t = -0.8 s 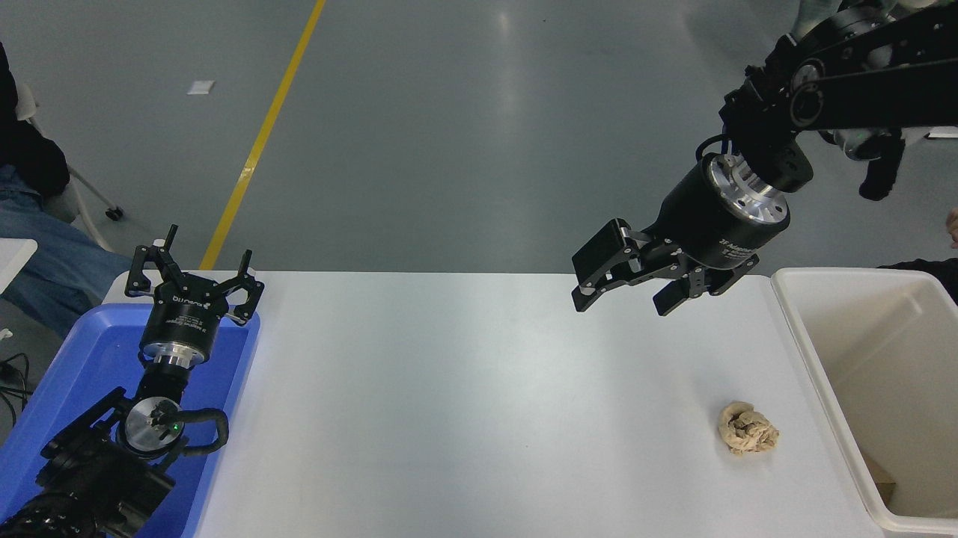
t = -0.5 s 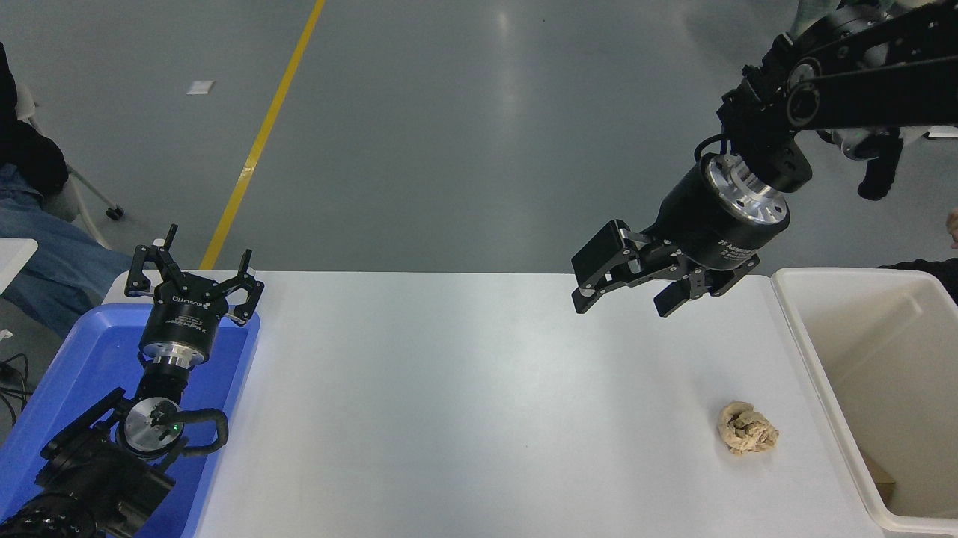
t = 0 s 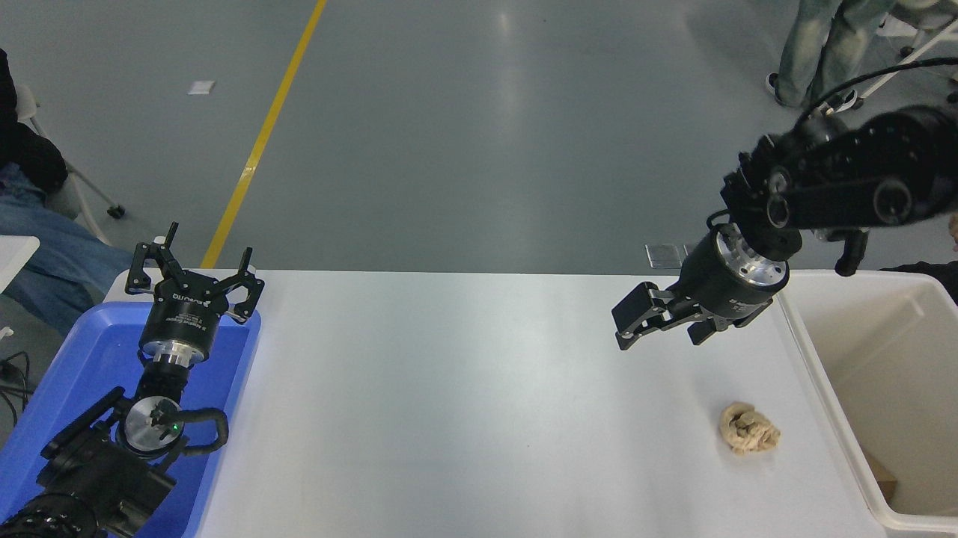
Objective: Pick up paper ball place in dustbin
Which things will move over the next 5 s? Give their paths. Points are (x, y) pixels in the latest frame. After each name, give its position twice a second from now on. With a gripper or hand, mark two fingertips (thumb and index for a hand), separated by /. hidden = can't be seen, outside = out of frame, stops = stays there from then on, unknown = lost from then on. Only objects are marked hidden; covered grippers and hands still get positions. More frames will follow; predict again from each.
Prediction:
crumpled brown paper ball: (747, 429) (747, 429) (743, 429) (733, 417) (782, 355) (819, 293) (870, 275) hidden (928, 386) (910, 411) hidden
robot's right gripper: (618, 336)/(685, 331) (728, 396)/(790, 393) (726, 423)/(766, 424) (719, 428)/(719, 428) (787, 361)/(787, 361) (825, 284)/(825, 284) (856, 278)/(856, 278) outside (948, 363)/(948, 363) (886, 391)/(948, 431) (879, 384)/(941, 424)

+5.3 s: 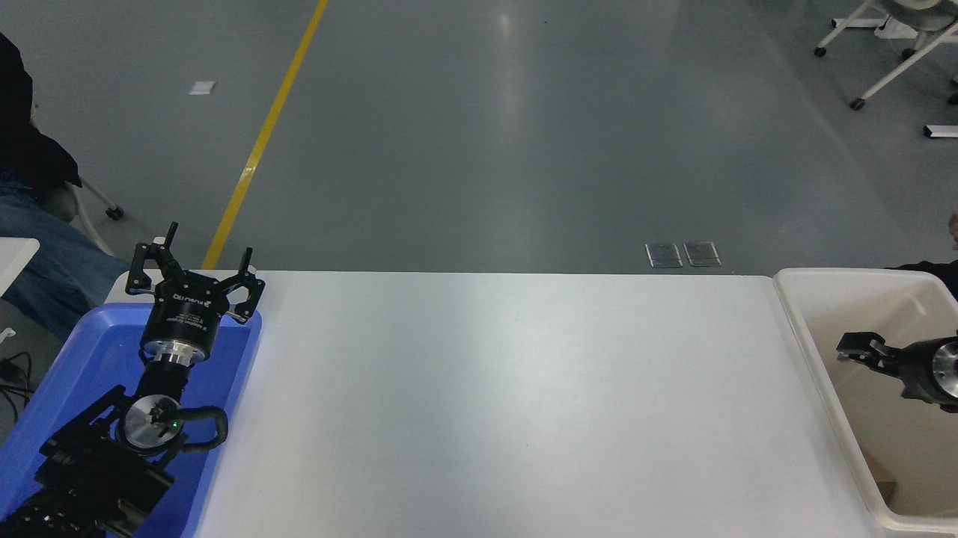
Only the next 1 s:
person's hand: (955, 247)/(952, 230) (945, 248)/(939, 232) (914, 264)/(906, 249)
robot's right gripper: (845, 352)/(906, 386) (717, 495)/(788, 518) (654, 269)/(729, 275)

